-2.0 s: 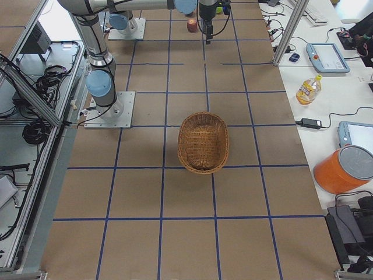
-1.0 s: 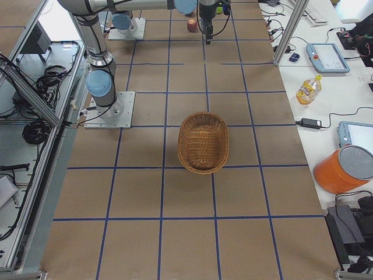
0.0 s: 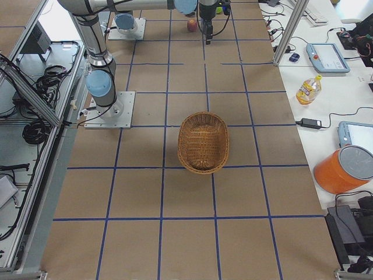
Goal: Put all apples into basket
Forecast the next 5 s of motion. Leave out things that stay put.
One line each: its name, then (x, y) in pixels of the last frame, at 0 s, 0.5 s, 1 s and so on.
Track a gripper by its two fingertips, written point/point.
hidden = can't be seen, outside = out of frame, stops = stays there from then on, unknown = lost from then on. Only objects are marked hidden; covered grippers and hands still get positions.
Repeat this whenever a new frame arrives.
red-yellow apple: (192, 25) (192, 25) (192, 25) (193, 30) (197, 41) (201, 52) (205, 58) (210, 59) (214, 61) stops
robot's left gripper: (193, 7)/(193, 15) (192, 16)/(192, 23) (192, 21)/(192, 28) (195, 23)/(196, 29) (203, 36)/(206, 41) (203, 53)/(205, 58) (205, 53)/(207, 59) (211, 30)/(214, 37) (208, 8)/(211, 14) outside/(201, 1) outside/(193, 5)
robot's right gripper: (206, 33)/(208, 44) (206, 33)/(208, 44) (206, 33)/(208, 44) (206, 33)/(208, 44) (206, 33)/(208, 44) (206, 33)/(208, 44) (206, 33)/(208, 44) (206, 33)/(208, 44) (213, 36)/(214, 47) (220, 42)/(220, 53) (218, 48)/(218, 58)

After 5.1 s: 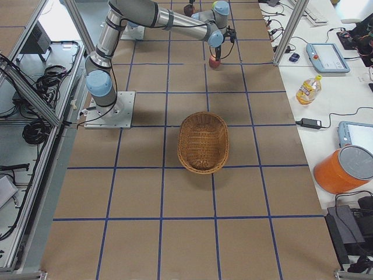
red-yellow apple: (214, 61) (214, 61) (215, 64) (215, 76) (215, 88) (211, 109) (205, 135) (207, 143) (209, 152) stops
dark red apple: (189, 10) (189, 10) (191, 13) (196, 23) (202, 34) (204, 46) (205, 60) (209, 64) (213, 68) hidden hidden
robot's left gripper: (194, 2)/(191, 8) (191, 7)/(189, 13) (192, 8)/(190, 12) (196, 5)/(195, 11) (205, 24)/(206, 29) (206, 48)/(208, 51) (206, 54)/(208, 58) (212, 43)/(214, 47) (212, 19)/(214, 24) outside/(211, 2) outside/(216, 3)
robot's right gripper: (217, 50)/(217, 60) (214, 56)/(214, 66) (214, 57)/(214, 66) (219, 55)/(219, 64) (219, 75)/(220, 85) (208, 108)/(212, 119) (204, 131)/(209, 143) (205, 150)/(211, 162) (202, 143)/(208, 158) (206, 108)/(214, 121) (209, 74)/(213, 87)

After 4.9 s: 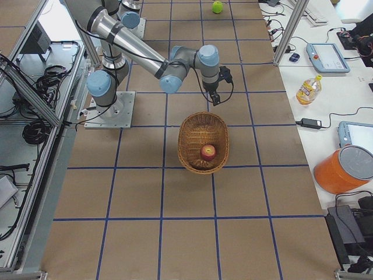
dark red apple: hidden hidden hidden (209, 64) (209, 63) (212, 85) (212, 106) (209, 125) (206, 133) stops
green apple: (217, 7) (217, 7) (217, 7) (218, 7) (220, 4) (220, 16) (219, 29) (213, 49) (209, 57) stops
robot's left gripper: outside/(215, 2) outside/(215, 6) (216, 5)/(216, 10) (218, 6)/(217, 11) (220, 3)/(220, 8) (220, 13)/(222, 19) (218, 32)/(222, 37) (213, 50)/(218, 56) (208, 52)/(212, 60) (213, 44)/(218, 51) (215, 3)/(218, 9)
robot's right gripper: (209, 82)/(214, 94) (210, 61)/(213, 73) (208, 58)/(212, 69) (205, 58)/(210, 69) (207, 58)/(211, 68) (213, 73)/(216, 85) (208, 110)/(214, 122) (207, 123)/(214, 136) (206, 118)/(213, 132) (209, 97)/(214, 111) (213, 70)/(216, 83)

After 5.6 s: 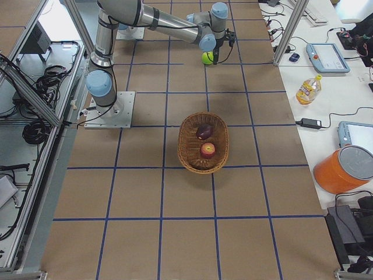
green apple: (207, 58) (208, 58) (209, 63) (210, 72) (211, 80) (208, 101) (204, 127) (195, 144) (195, 156) (200, 162) (200, 162)
robot's right gripper: (215, 51)/(214, 61) (211, 49)/(210, 59) (209, 54)/(208, 62) (212, 52)/(212, 60) (213, 68)/(216, 77) (208, 101)/(214, 113) (205, 126)/(211, 139) (202, 125)/(209, 140) (202, 117)/(209, 132) (200, 79)/(203, 94) (201, 50)/(202, 63)

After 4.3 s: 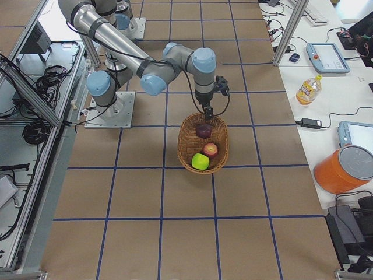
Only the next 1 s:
robot's right gripper: (201, 97)/(206, 111) (200, 61)/(201, 74) (206, 40)/(205, 51)

